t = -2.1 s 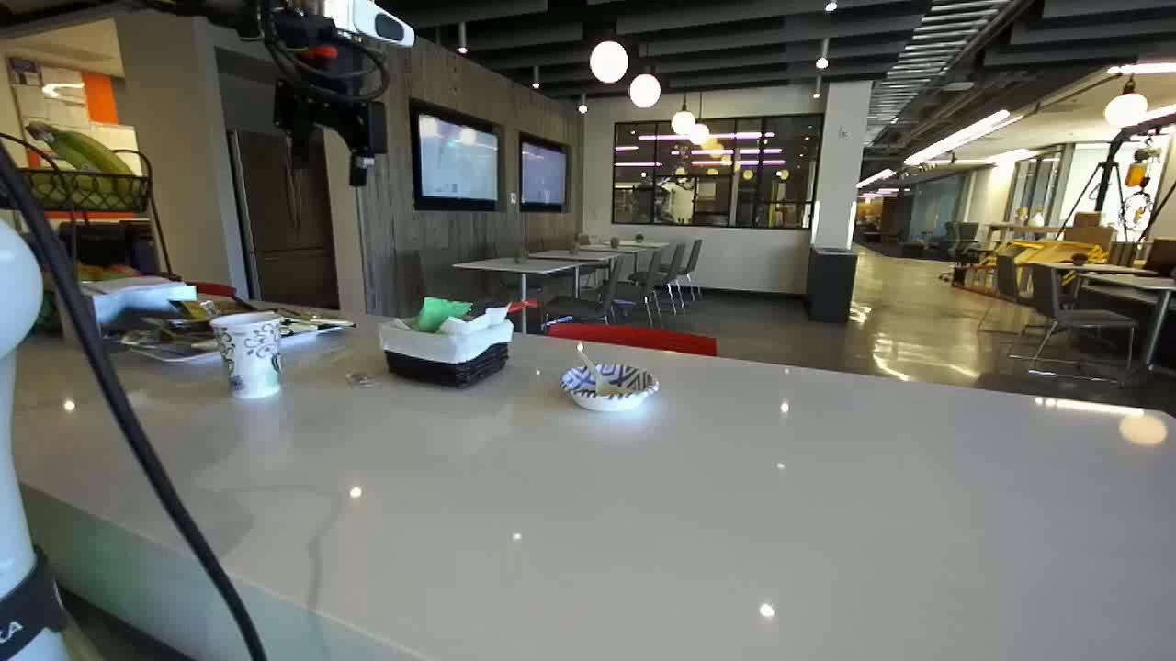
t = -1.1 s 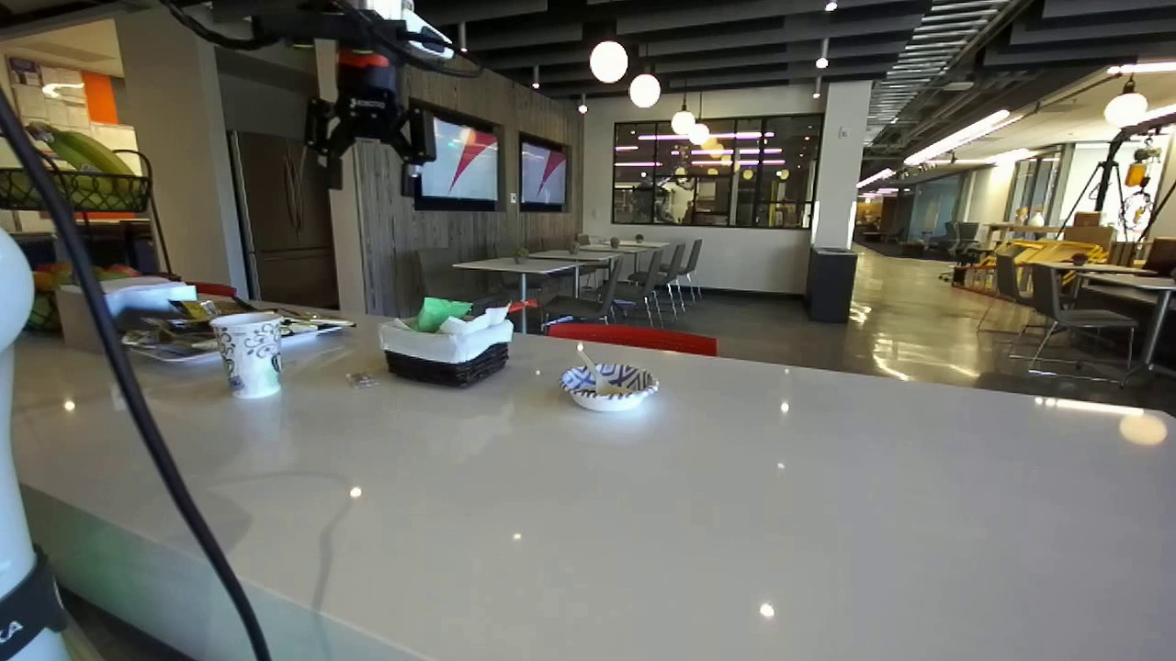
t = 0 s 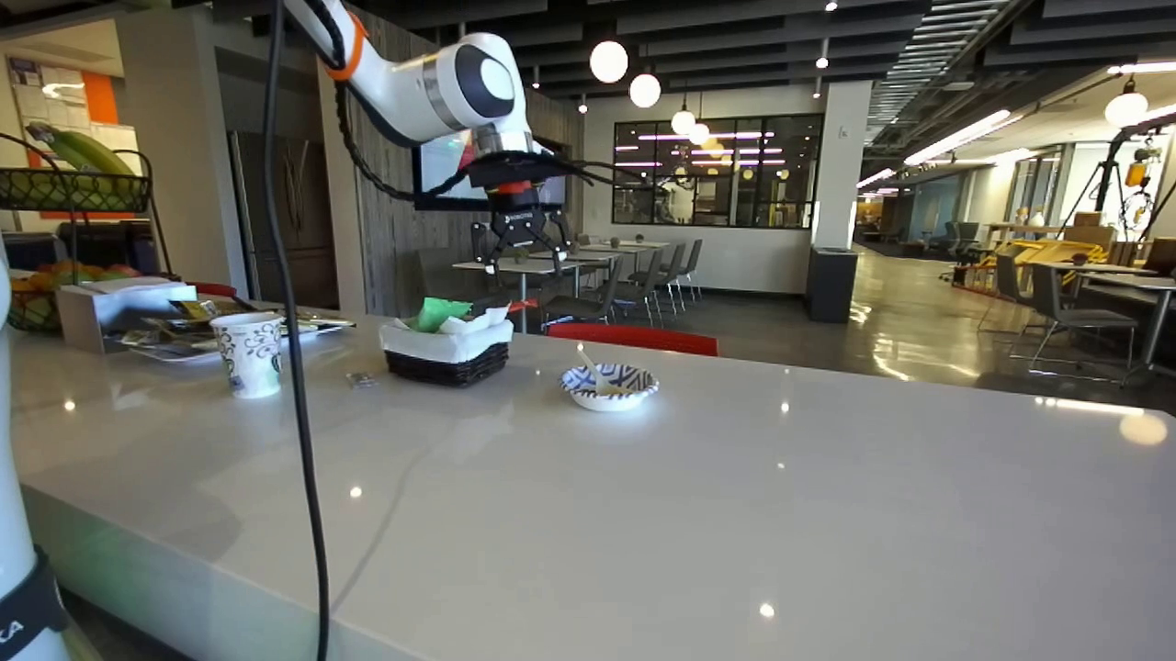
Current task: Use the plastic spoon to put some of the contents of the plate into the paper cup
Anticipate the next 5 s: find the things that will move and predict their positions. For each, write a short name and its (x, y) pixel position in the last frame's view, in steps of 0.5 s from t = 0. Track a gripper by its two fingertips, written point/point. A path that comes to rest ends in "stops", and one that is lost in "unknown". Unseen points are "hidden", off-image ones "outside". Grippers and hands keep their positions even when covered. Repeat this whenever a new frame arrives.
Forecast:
gripper: (558, 276)/(505, 287) (573, 291)/(519, 301) (599, 313)/(543, 323) (619, 340)/(569, 352) (615, 354)/(583, 362) (614, 360)/(588, 367) (608, 369)/(585, 374) (602, 379)/(585, 382) (605, 373)/(597, 374) (607, 354)/(599, 354) (617, 349)/(609, 349)

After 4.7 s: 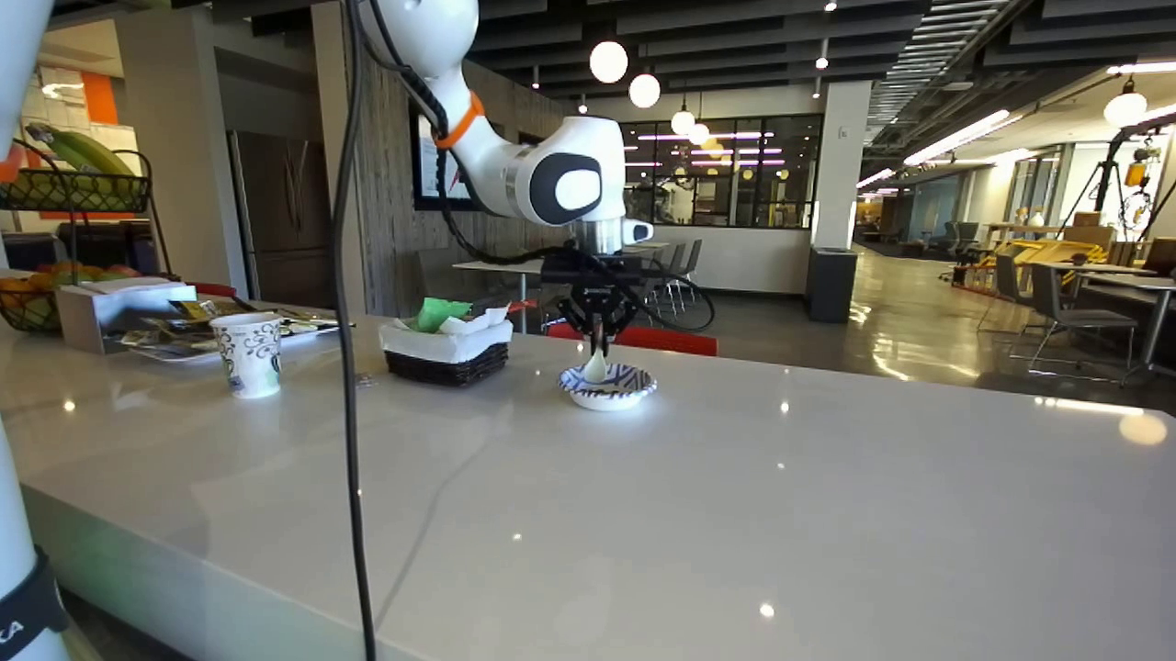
gripper: (605, 354)/(597, 353) (619, 350)/(611, 349) (627, 347)/(620, 346) (625, 351)/(618, 351) (617, 353)/(610, 353) (614, 355)/(607, 355) (612, 360)/(605, 359) (604, 364)/(597, 363) (601, 371)/(593, 371) (600, 375)/(592, 375) (588, 381)/(580, 381)

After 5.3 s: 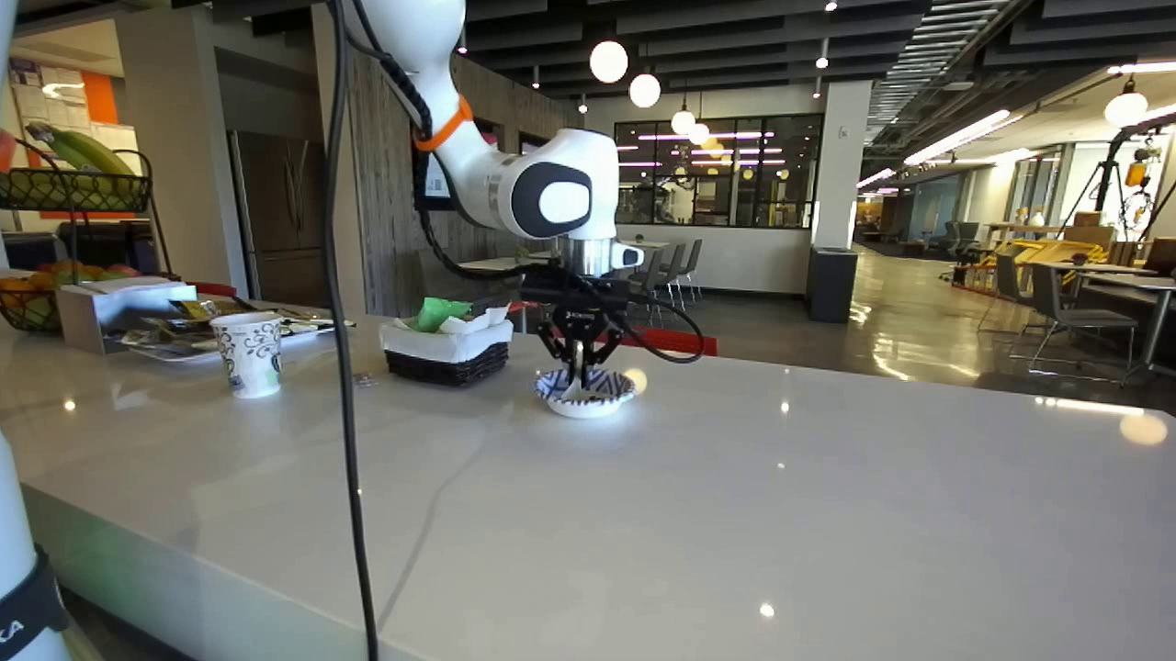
white plastic spoon: (575, 382) (573, 382) (575, 378) (565, 366) (555, 354) (537, 324) (493, 283) (465, 271) (447, 261) (415, 250) (376, 240)
gripper: (584, 385)/(576, 384) (581, 391)/(572, 390) (583, 382)/(575, 380) (580, 367)/(572, 364) (569, 359)/(561, 357) (554, 332)/(546, 330) (506, 293)/(499, 292) (475, 279)/(468, 277) (471, 275)/(465, 274) (418, 250)/(413, 250) (375, 241)/(371, 242)

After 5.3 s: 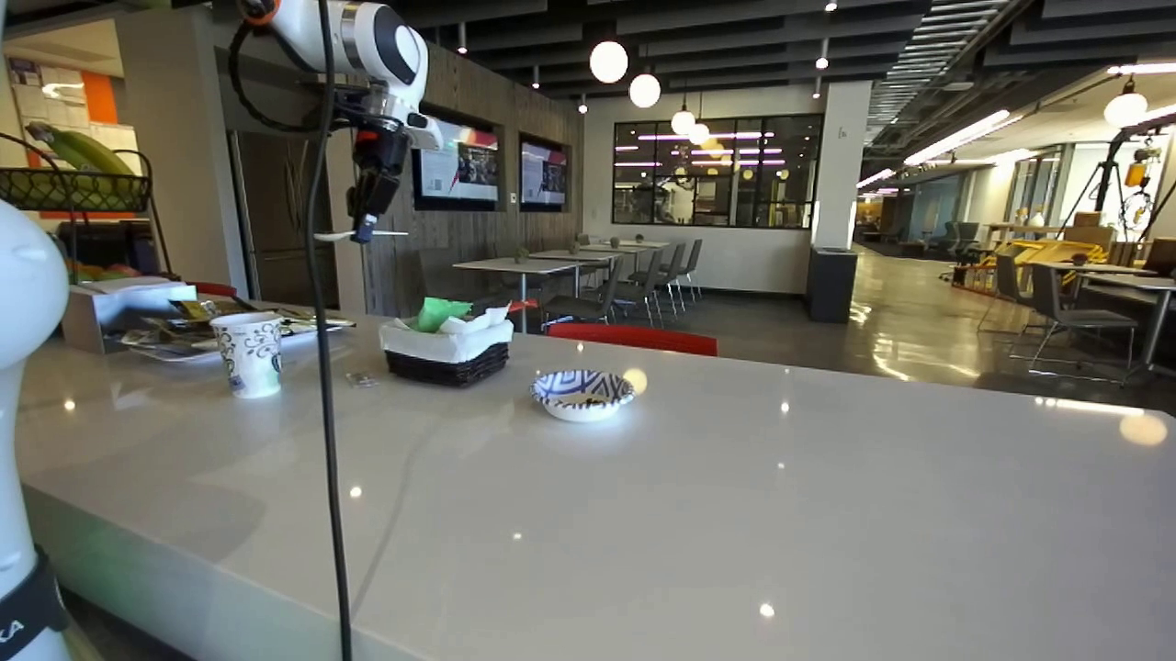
white plastic spoon: (355, 235) (356, 245) (363, 244) (357, 243) (336, 247) (311, 260) (298, 270) (295, 272) (293, 274) (287, 278) (284, 284)
gripper: (365, 240)/(361, 242) (369, 253)/(365, 254) (379, 248)/(375, 249) (372, 248)/(367, 249) (346, 251)/(342, 253) (322, 259)/(317, 261) (307, 278)/(303, 279) (307, 277)/(302, 278) (307, 276)/(303, 278) (300, 280)/(296, 282) (299, 288)/(294, 290)

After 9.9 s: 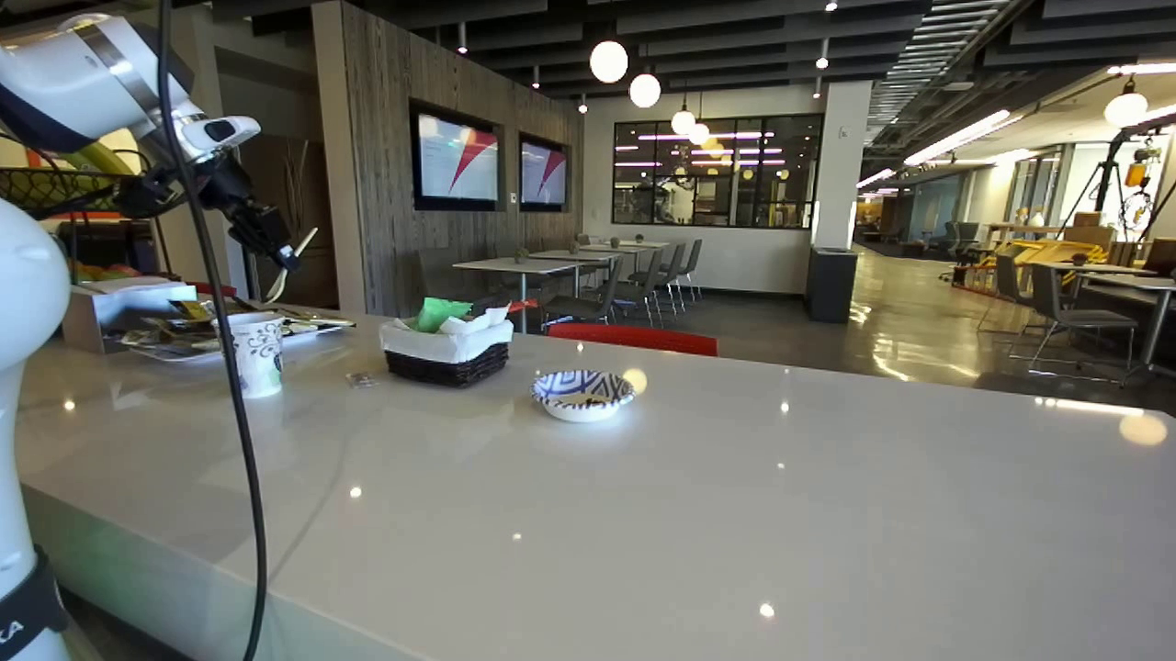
white plastic spoon: (287, 270) (284, 271) (282, 271) (281, 271) (281, 270) (303, 264) (340, 254) (364, 250) (393, 255) (462, 273) (513, 286)
gripper: (299, 268)/(295, 270) (300, 265)/(298, 267) (296, 266)/(295, 268) (293, 273)/(293, 275) (290, 269)/(291, 271) (303, 264)/(303, 267) (341, 248)/(339, 250) (385, 254)/(380, 256) (401, 256)/(395, 257) (473, 271)/(465, 270) (542, 296)/(535, 296)

